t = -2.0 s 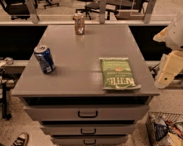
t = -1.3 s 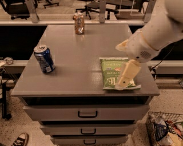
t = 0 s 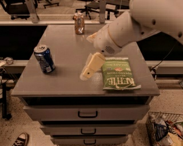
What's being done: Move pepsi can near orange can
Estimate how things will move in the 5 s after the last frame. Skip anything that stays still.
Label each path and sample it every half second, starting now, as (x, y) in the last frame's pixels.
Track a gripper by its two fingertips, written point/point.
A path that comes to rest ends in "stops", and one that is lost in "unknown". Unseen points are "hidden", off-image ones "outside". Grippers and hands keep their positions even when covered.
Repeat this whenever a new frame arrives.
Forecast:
blue pepsi can: (45, 59) (45, 59) (45, 59) (45, 59) (45, 59) (51, 53) (62, 43) (71, 36) (79, 32) (96, 24) (100, 22)
robot gripper: (83, 78)/(87, 39) (63, 77)/(71, 40) (52, 76)/(63, 42) (44, 73)/(55, 46) (37, 67)/(47, 51) (44, 58)/(54, 45) (55, 49)/(65, 34) (65, 42)/(75, 27) (73, 38)/(83, 23) (89, 28)/(99, 16) (94, 25)/(103, 15)

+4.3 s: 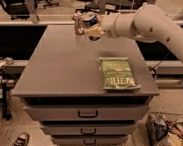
blue pepsi can: (92, 26) (100, 22) (100, 22) (98, 24) (95, 25) (92, 24) (90, 25) (88, 25) stops
robot gripper: (85, 31)/(94, 18) (94, 26)/(103, 15) (94, 25)/(103, 16) (93, 27)/(101, 19) (90, 27)/(98, 20) (87, 26)/(94, 19) (84, 26)/(92, 20) (82, 27)/(91, 20) (80, 29)/(89, 19) (87, 28)/(99, 13) (94, 27)/(109, 7)

